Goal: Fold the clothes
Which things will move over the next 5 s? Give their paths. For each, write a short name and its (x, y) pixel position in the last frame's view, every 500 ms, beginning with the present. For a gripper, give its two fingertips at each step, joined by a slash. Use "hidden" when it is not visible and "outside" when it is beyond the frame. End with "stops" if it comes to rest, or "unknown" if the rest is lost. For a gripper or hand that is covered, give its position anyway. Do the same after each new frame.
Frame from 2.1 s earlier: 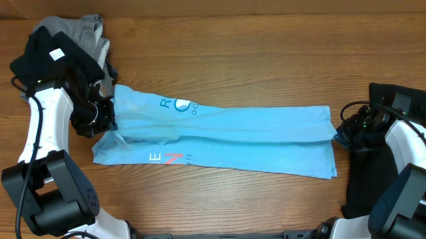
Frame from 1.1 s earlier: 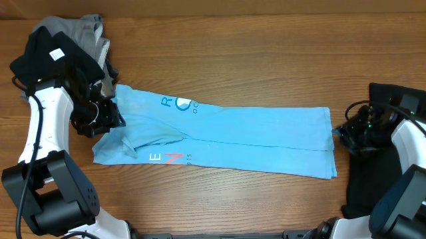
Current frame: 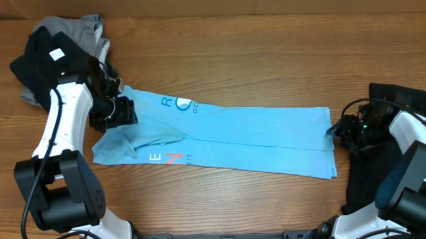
light blue printed t-shirt: (213, 135) (213, 135) (213, 135) (219, 133) (223, 130) (202, 130) stops
robot's left gripper: (117, 125)/(137, 121) (117, 124)/(137, 120) (117, 124)/(136, 120) (116, 123)/(134, 119) (111, 113)/(128, 109) (111, 115)/(129, 110) stops
robot's right gripper: (327, 132)/(340, 143) (318, 134)/(329, 142) (319, 141)/(320, 142) (341, 122)/(341, 122) (312, 114)/(312, 114) (240, 115)/(240, 115) (221, 120)/(240, 125) (247, 125)/(252, 126) (211, 158)/(212, 158) (245, 128)/(245, 128) (216, 105)/(216, 105)

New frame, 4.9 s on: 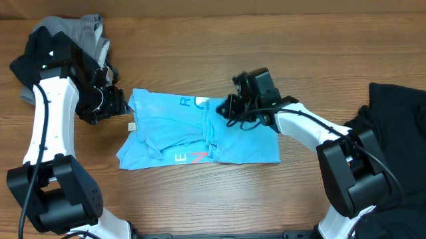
light blue printed t-shirt: (200, 129) (200, 129) (200, 129) (201, 129) (202, 133) (190, 136) (178, 126) (185, 123) (202, 129) stops
robot's left gripper: (111, 116)/(129, 111) (104, 116)/(132, 109) (126, 128)/(151, 123) (136, 122)/(157, 120) (159, 122)/(160, 121) (131, 122)/(133, 122) (126, 105)/(128, 104) (183, 91)/(184, 91) (204, 110)/(219, 112) (176, 105)/(197, 108) (203, 132)/(203, 132)
robot's right gripper: (218, 113)/(218, 113) (243, 112)/(244, 112) (252, 104)/(254, 105) (254, 108)/(257, 108) (255, 109)/(257, 109) (256, 109)/(258, 110) (257, 108)/(259, 109) (258, 108)/(260, 109) (260, 110)/(267, 112) stops

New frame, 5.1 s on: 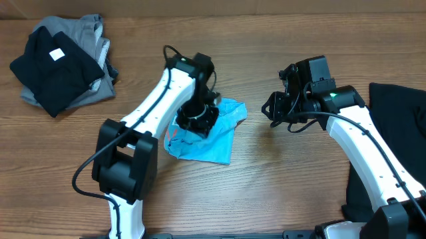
light blue printed t-shirt: (204, 130) (214, 139) (216, 141) (216, 142) (216, 142) (215, 142) (215, 142) (216, 143) (219, 144) (220, 146) (221, 150)
robot's left gripper: (206, 137)/(206, 137) (221, 161)/(229, 165) (178, 125)/(197, 128) (166, 112)/(185, 112) (167, 110)/(187, 110) (167, 114)/(189, 114) (167, 114)/(189, 114) (198, 106)/(212, 108) (230, 135)/(230, 135) (243, 179)/(251, 184) (209, 153)/(225, 159)
robot's right gripper: (262, 110)/(270, 111) (263, 109)/(277, 111) (242, 106)/(256, 106) (220, 135)/(221, 135) (253, 145)/(263, 143) (226, 132)/(240, 128) (246, 155)/(258, 152) (250, 137)/(265, 135) (301, 99)/(317, 104) (308, 95)/(325, 103) (293, 100)/(310, 108)

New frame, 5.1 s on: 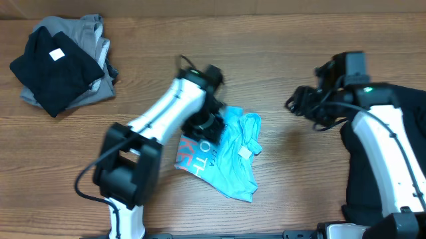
light blue printed t-shirt: (221, 150) (222, 150) (225, 149) (226, 149) (226, 149) (234, 152) (238, 153) (238, 153) (240, 158) (171, 82) (103, 74)
robot's left gripper: (202, 144)/(219, 149) (186, 134)/(208, 134) (189, 139)/(210, 139) (188, 139)/(210, 140) (177, 141)/(200, 140) (199, 145)/(206, 143) (198, 147)/(218, 141) (206, 149)/(222, 143) (214, 155)/(215, 155) (161, 75)/(162, 74) (33, 57)/(40, 53)
robot's right gripper: (286, 105)/(303, 112) (242, 132)/(260, 133) (255, 135)/(255, 135) (273, 124)/(286, 128) (252, 137)/(263, 139) (245, 140)/(256, 141) (249, 148)/(254, 149) (249, 154)/(252, 155) (251, 157)/(253, 158) (256, 120)/(258, 120) (258, 128)/(261, 129)

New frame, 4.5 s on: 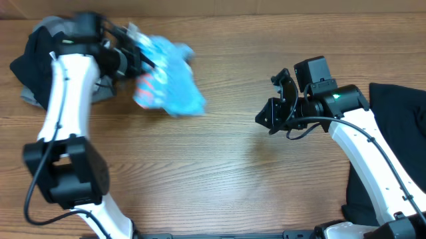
light blue printed t-shirt: (166, 77) (98, 74) (57, 72) stops
robot's left gripper: (155, 70)/(156, 69) (25, 61)/(36, 54) outside/(20, 50) (69, 48)/(111, 50) (95, 98)/(147, 108) (96, 100)/(148, 108) (99, 98)/(151, 105) stops
robot's right gripper: (256, 120)/(258, 120) (258, 129)/(261, 129) (258, 129)/(261, 129) (261, 101)/(274, 100) (272, 111)/(304, 99) (273, 134)/(305, 124) (289, 93)/(330, 78) (305, 113)/(347, 103) (296, 139)/(332, 131) (300, 137)/(335, 133) (301, 137)/(335, 133)

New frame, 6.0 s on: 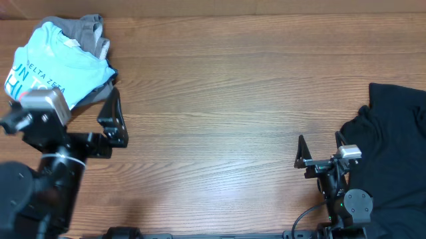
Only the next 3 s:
robot's left gripper: (61, 90)/(115, 90) (79, 132)/(125, 131) (103, 136)/(141, 135) (111, 142)/(146, 140) stops

